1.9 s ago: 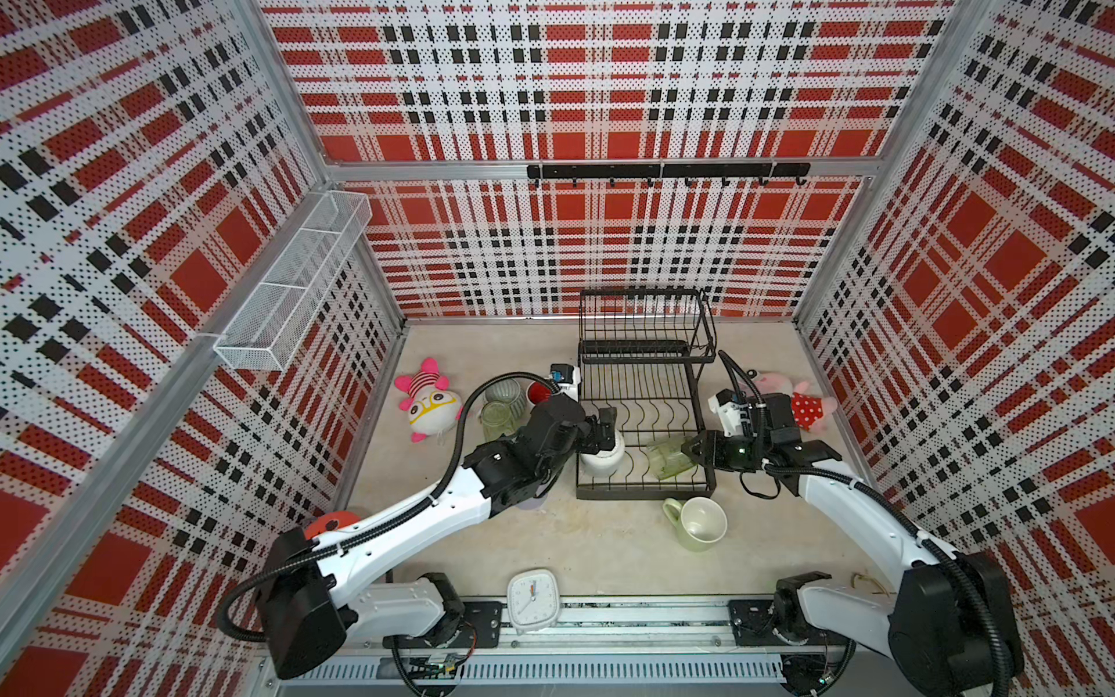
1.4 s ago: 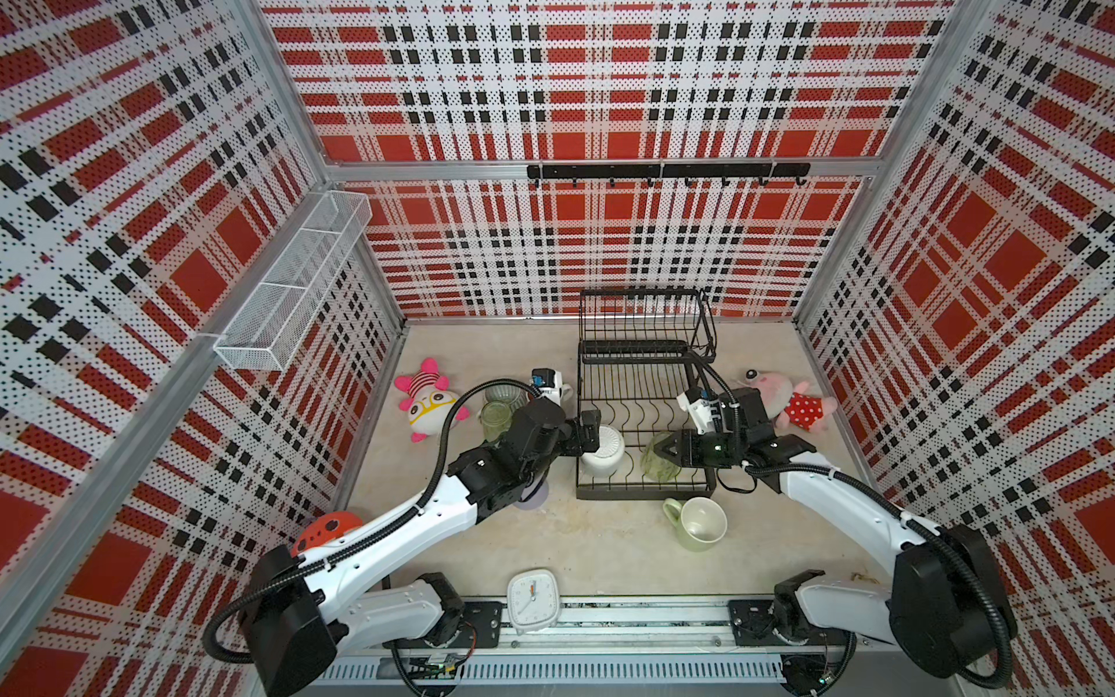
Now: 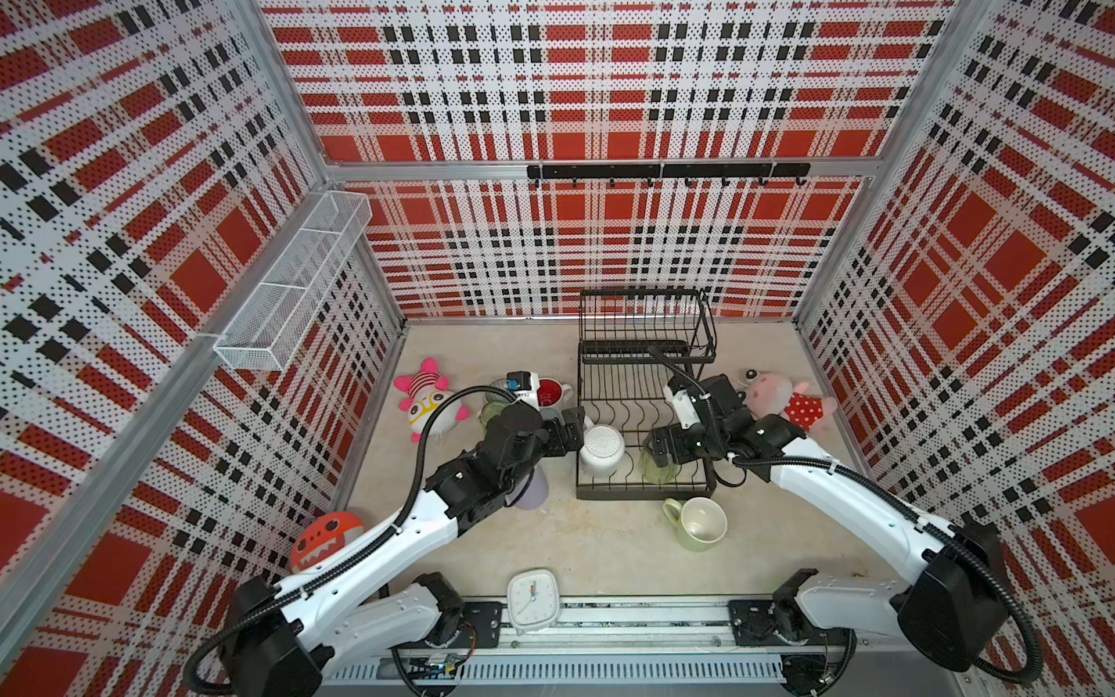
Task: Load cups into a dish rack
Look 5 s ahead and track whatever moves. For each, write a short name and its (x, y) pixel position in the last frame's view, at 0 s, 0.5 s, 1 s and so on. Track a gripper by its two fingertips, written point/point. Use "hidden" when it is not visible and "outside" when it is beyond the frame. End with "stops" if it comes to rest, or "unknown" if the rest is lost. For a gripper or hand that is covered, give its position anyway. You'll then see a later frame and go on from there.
purple cup: (526, 481) (526, 481) (526, 481) (526, 481) (526, 481) (526, 481) (526, 481) (526, 481) (526, 481) (526, 481) (542, 460)
robot's left gripper: (539, 414)/(582, 410) (528, 418)/(571, 413) (528, 419)/(571, 413) (528, 419)/(571, 413) (527, 418)/(570, 412) (493, 421)/(534, 409) (454, 451)/(491, 429) (420, 458)/(450, 426) (419, 459)/(444, 426) (424, 457)/(447, 425) (429, 457)/(451, 426)
robot's right gripper: (646, 444)/(686, 433) (642, 457)/(676, 446) (640, 455)/(667, 446) (628, 460)/(654, 448) (627, 463)/(659, 448) (638, 453)/(675, 437) (555, 450)/(589, 423) (510, 473)/(547, 441) (507, 479)/(540, 452) (508, 476)/(533, 456) (522, 454)/(550, 433)

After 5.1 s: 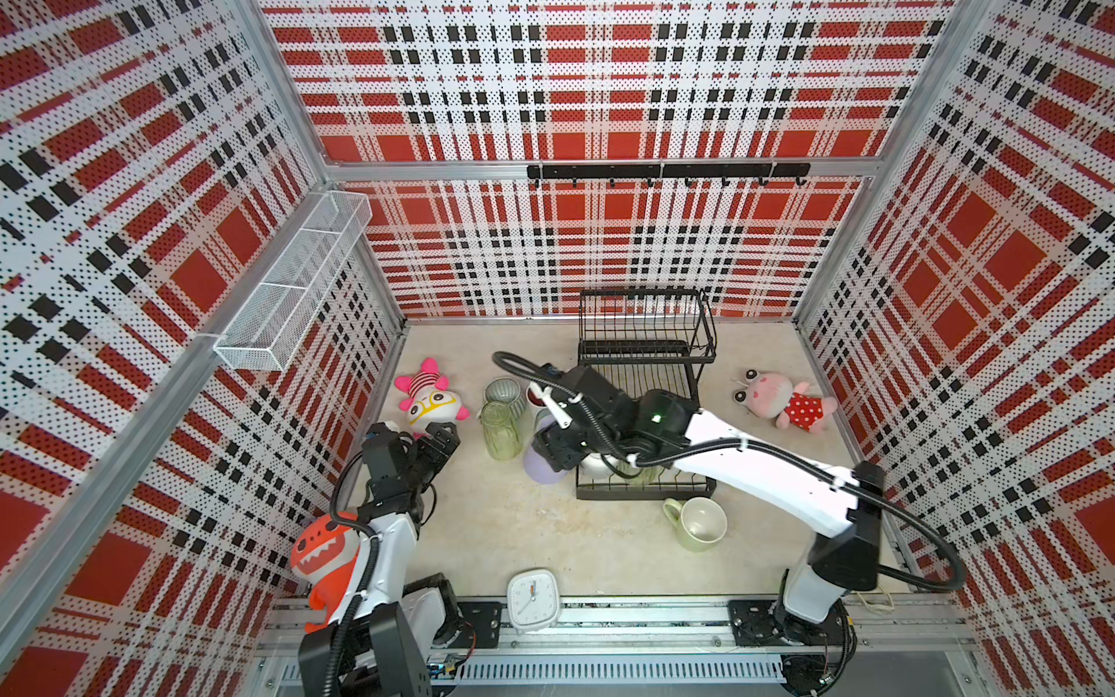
purple cup: (545, 455) (615, 447) (685, 439) (683, 457) stops
robot's right gripper: (538, 443)/(567, 422) (676, 397)/(709, 391) (679, 422)/(710, 416) (675, 441)/(704, 435) (674, 445)/(703, 438) (676, 453)/(712, 445) (677, 435)/(722, 425) (648, 397)/(687, 388) (546, 418)/(583, 401) (541, 434)/(576, 417) (532, 432)/(567, 417)

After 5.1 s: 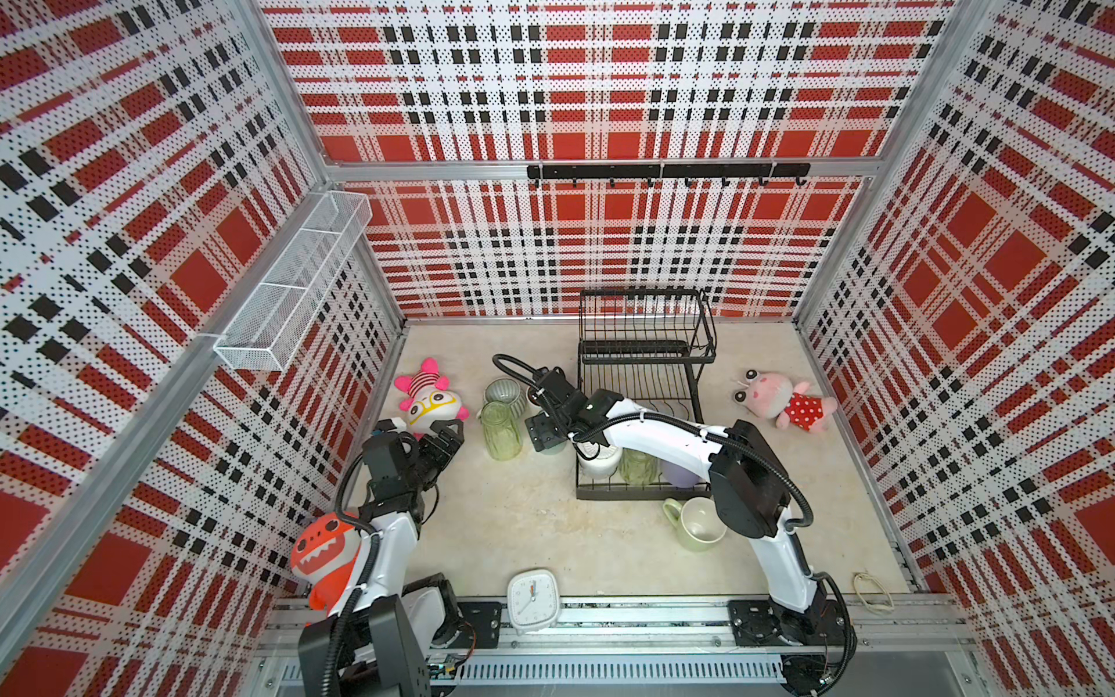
teal cup: (549, 430) (549, 430) (549, 425) (578, 401) (638, 381) (673, 396) (676, 404) (673, 404) (678, 413) stops
robot's right gripper: (531, 432)/(564, 418) (532, 427)/(561, 413) (536, 422)/(561, 410) (543, 380)/(572, 369) (627, 370)/(657, 366) (663, 383)/(693, 382) (665, 390)/(694, 390) (662, 388)/(691, 386) (665, 400)/(691, 389) (669, 408)/(695, 398) (668, 410)/(694, 403)

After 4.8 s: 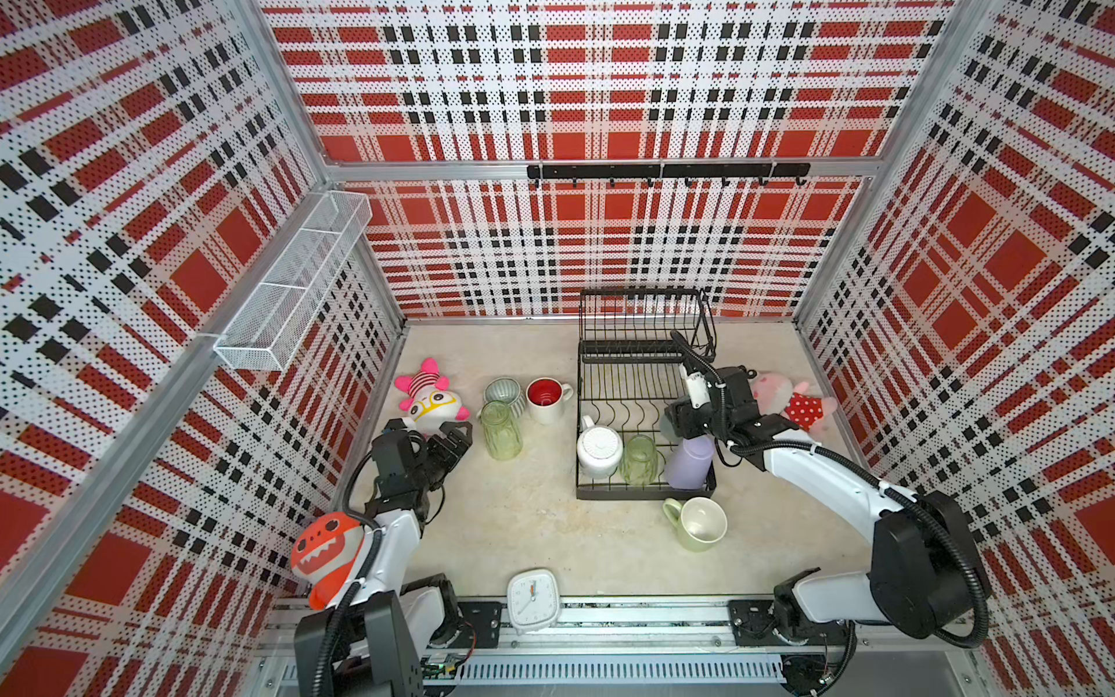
tall green glass: (500, 430) (500, 430) (500, 430) (500, 430) (500, 430) (500, 430) (500, 430) (503, 430) (505, 430) (527, 418) (572, 403)
robot's left gripper: (449, 455)/(470, 426) (450, 455)/(471, 426) (450, 455)/(471, 426) (450, 457)/(472, 428) (447, 455)/(470, 426) (468, 401)/(503, 380) (472, 409)/(515, 393) (475, 418)/(515, 405) (483, 415)/(511, 406) (497, 405)/(527, 397) (544, 374)/(578, 371)
robot's right gripper: (668, 410)/(694, 403) (670, 413)/(697, 406) (669, 416)/(700, 409) (670, 414)/(704, 406) (673, 395)/(709, 387) (655, 409)/(691, 397) (677, 418)/(722, 406) (682, 419)/(729, 407) (683, 421)/(729, 409) (683, 426)/(729, 415) (705, 415)/(756, 414)

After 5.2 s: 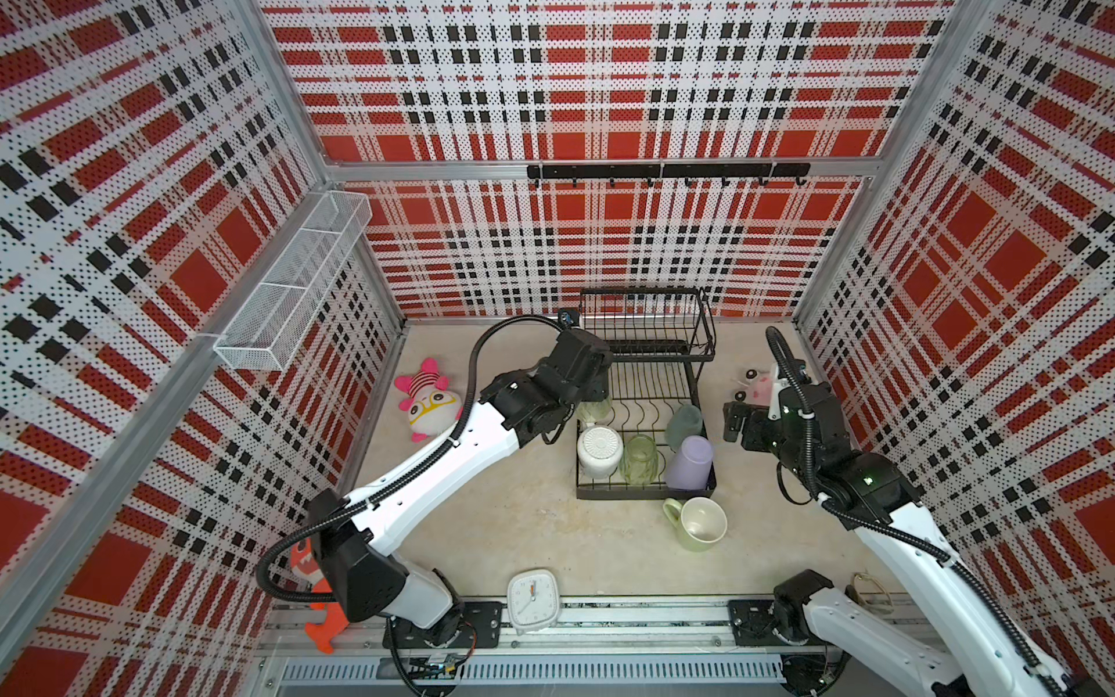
tall green glass: (594, 397) (621, 403) (648, 409) (652, 411) (648, 418) stops
robot's left gripper: (567, 367)/(602, 367) (621, 369)/(654, 373) (635, 387)/(665, 393) (639, 385)/(669, 390) (640, 390)/(670, 397) (639, 389)/(670, 397) (637, 393)/(667, 401) (637, 394)/(667, 402) (633, 393)/(671, 403) (633, 377)/(675, 386) (508, 367)/(547, 355)
robot's right gripper: (727, 406)/(778, 413) (746, 404)/(799, 415) (752, 408)/(805, 421) (748, 413)/(799, 423) (746, 413)/(797, 423) (740, 414)/(791, 423) (739, 415)/(789, 423) (739, 415)/(789, 423) (739, 415)/(789, 423) (730, 419)/(778, 424) (728, 421)/(777, 423)

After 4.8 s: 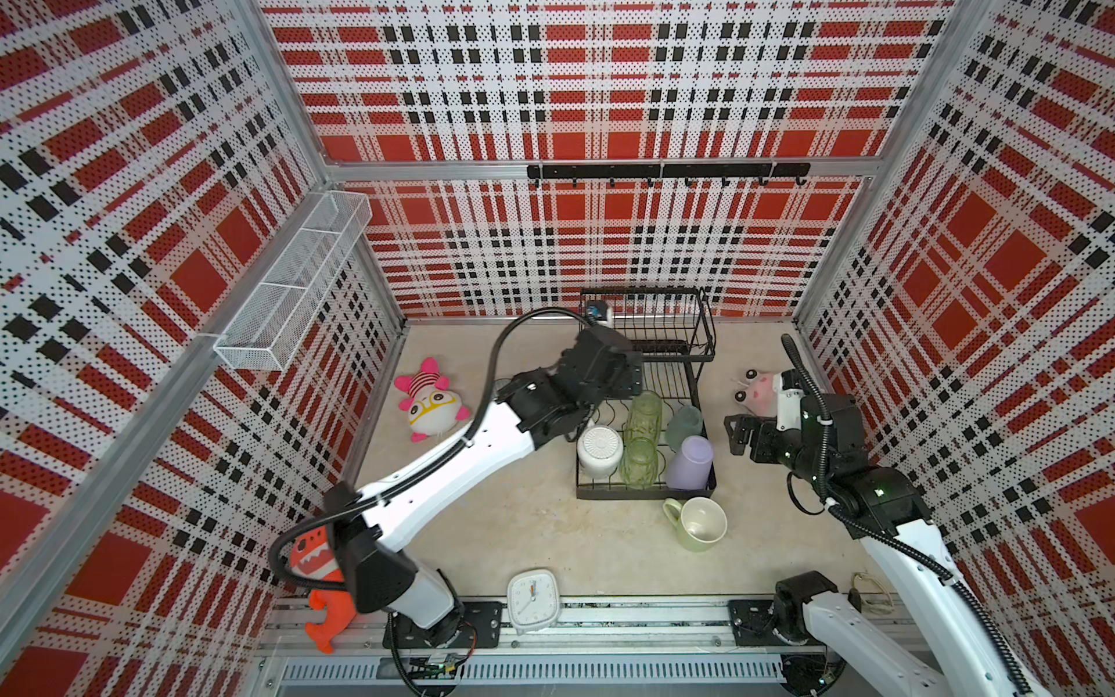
grey striped mug: (504, 401) (504, 401) (504, 401) (504, 401) (504, 401) (506, 403) (514, 407) (567, 400) (634, 409) (664, 414) (670, 418)
robot's left gripper: (589, 357)/(635, 358) (457, 377)/(492, 359) (461, 379)/(491, 368) (481, 387)/(503, 382) (484, 398)/(498, 395) (485, 407)/(489, 406) (489, 412)/(494, 411) (554, 401)/(558, 401) (627, 401)/(630, 402) (661, 406)/(663, 407) (667, 409)/(669, 410)
robot's right gripper: (728, 420)/(776, 424) (728, 421)/(776, 423) (725, 426)/(773, 428) (726, 427)/(773, 430) (726, 428)/(773, 432) (721, 436)/(767, 439) (704, 438)/(745, 438) (655, 456)/(681, 438) (666, 487)/(680, 445) (658, 460)/(664, 430) (660, 450)/(663, 431)

